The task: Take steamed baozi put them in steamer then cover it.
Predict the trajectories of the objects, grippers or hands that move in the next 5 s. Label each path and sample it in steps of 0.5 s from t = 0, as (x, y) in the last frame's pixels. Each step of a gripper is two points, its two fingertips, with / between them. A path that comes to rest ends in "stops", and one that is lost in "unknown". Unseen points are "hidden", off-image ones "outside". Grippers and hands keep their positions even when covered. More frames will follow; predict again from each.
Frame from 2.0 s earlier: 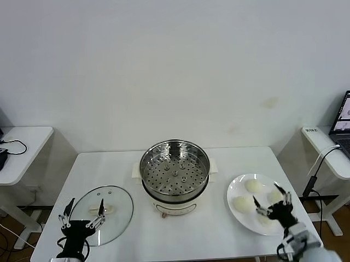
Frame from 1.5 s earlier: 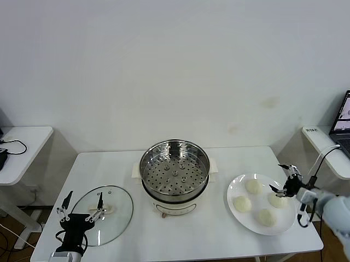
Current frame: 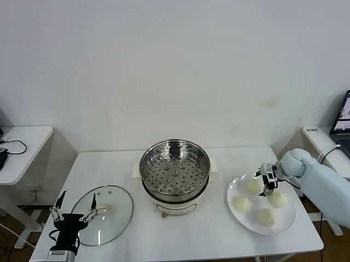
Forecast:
white baozi: (254, 186) (254, 182) (255, 177) (242, 165) (211, 141) (183, 141) (174, 148) (173, 151) (171, 155) stops
robot's left gripper: (65, 192)/(94, 194) (64, 193)/(93, 194) (63, 192)/(92, 193) (65, 192)/(94, 194) (62, 191)/(91, 192) (56, 189)/(86, 190) (53, 189)/(83, 190) (53, 189)/(83, 189) (52, 188)/(83, 189) (54, 184)/(85, 185) (58, 183)/(88, 185)
robot's right gripper: (256, 178)/(259, 196) (254, 180)/(257, 194) (255, 178)/(258, 192) (247, 155)/(250, 168) (213, 126)/(216, 141) (177, 136)/(186, 148) (167, 148)/(178, 157) (164, 151)/(178, 160) (169, 142)/(185, 154) (204, 139)/(216, 157) (241, 166)/(250, 187)

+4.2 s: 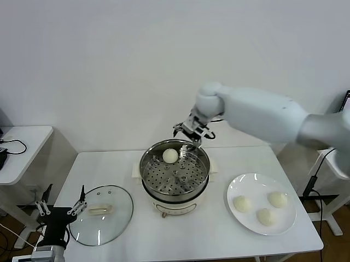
white baozi: (242, 204) (242, 204) (242, 204) (242, 204) (243, 202) (244, 196) (246, 189) (222, 167) (185, 150) (160, 163) (156, 169)
robot's left gripper: (51, 186)/(82, 187) (56, 183)/(87, 184) (58, 184)/(88, 186) (58, 186)/(87, 188) (56, 187)/(86, 188) (56, 187)/(86, 189) (57, 186)/(87, 187) (59, 183)/(88, 185) (55, 182)/(85, 183) stops
robot's right gripper: (178, 136)/(193, 151) (223, 148)/(233, 168) (244, 178)/(253, 198) (249, 194)/(256, 214) (242, 194)/(248, 213) (240, 197)/(245, 212) (244, 183)/(248, 198) (228, 148)/(232, 163) (187, 144)/(190, 159) (162, 156)/(163, 171) (156, 162)/(157, 177)

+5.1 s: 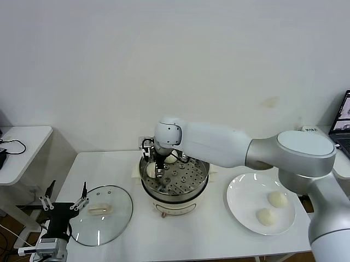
white baozi: (266, 217) (266, 217) (266, 217) (266, 217) (266, 217) (267, 217) (268, 214) (266, 199) (264, 185) (230, 168) (196, 152)
robot's left gripper: (54, 181)/(84, 182) (56, 181)/(86, 182) (60, 180)/(89, 182) (63, 184)/(92, 186) (63, 188)/(92, 190) (64, 188)/(93, 190) (64, 188)/(93, 190) (64, 187)/(93, 189) (64, 185)/(94, 187) (63, 185)/(92, 187) (60, 186)/(89, 187)
robot's right gripper: (156, 161)/(157, 178) (165, 150)/(169, 170) (208, 148)/(216, 169) (248, 178)/(255, 200) (266, 200)/(274, 222) (267, 206)/(275, 228) (266, 209)/(272, 228) (268, 207)/(273, 223) (264, 181)/(268, 196) (237, 143)/(240, 158) (196, 144)/(202, 159)

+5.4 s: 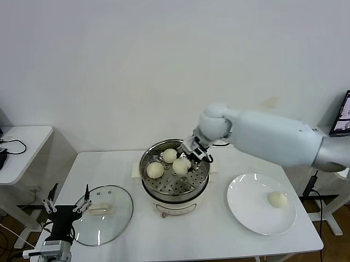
white baozi: (182, 166) (176, 177) (175, 185) stops
white baozi: (278, 199) (278, 199) (278, 199) (278, 199) (278, 199) (278, 199) (278, 199) (278, 199) (278, 199) (278, 197) (274, 184)
robot's right gripper: (179, 159)/(189, 172) (170, 171)/(184, 180) (169, 183)/(185, 190) (168, 177)/(189, 186) (189, 148)/(206, 163) (237, 153)/(247, 173) (270, 181)/(278, 201) (281, 190)/(289, 210) (275, 190)/(282, 209) (276, 192)/(281, 206) (277, 183)/(281, 196)

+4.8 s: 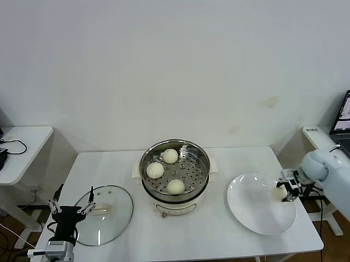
white baozi: (279, 194) (262, 165) (223, 149) (194, 156) (187, 165) (186, 168) stops
robot's left gripper: (62, 185)/(91, 187) (64, 183)/(93, 185) (64, 183)/(93, 185) (61, 183)/(90, 185) (60, 183)/(89, 185) (60, 183)/(89, 185) (61, 181)/(90, 183) (60, 183)/(89, 184) (66, 186)/(94, 188) (67, 187)/(93, 193) (72, 196)/(87, 209)
robot's right gripper: (278, 189)/(282, 202) (261, 161)/(265, 175) (218, 140)/(222, 155) (194, 149)/(196, 164) (188, 159)/(189, 173) (188, 158)/(189, 176) (193, 148)/(193, 168) (192, 133)/(185, 152) (211, 123)/(194, 137) (257, 153)/(237, 157) (274, 178)/(253, 179)

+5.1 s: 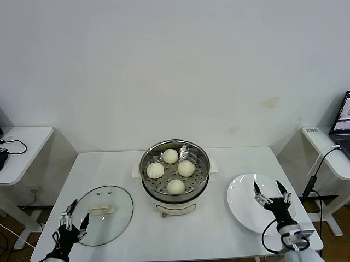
glass lid with cream handle: (101, 216) (101, 216) (101, 216) (102, 215) (102, 214) (97, 210) (85, 201) (73, 192) (97, 174) (136, 167) (164, 161)
robot's left gripper: (75, 199)/(88, 212) (91, 200)/(100, 215) (93, 194)/(100, 208) (92, 188)/(98, 202) (95, 189)/(99, 199) (99, 194)/(100, 196) (91, 189)/(92, 190) (70, 171)/(71, 173) (91, 151)/(92, 152) (132, 145)/(132, 146) (160, 139)/(160, 141)
robot's right gripper: (276, 181)/(254, 181) (276, 190)/(255, 191) (276, 196)/(255, 196) (274, 199)/(253, 199) (272, 200)/(251, 201) (271, 201)/(250, 201) (268, 200)/(247, 201) (264, 200)/(243, 203) (259, 201)/(238, 204) (255, 203)/(234, 207) (252, 205)/(231, 210)

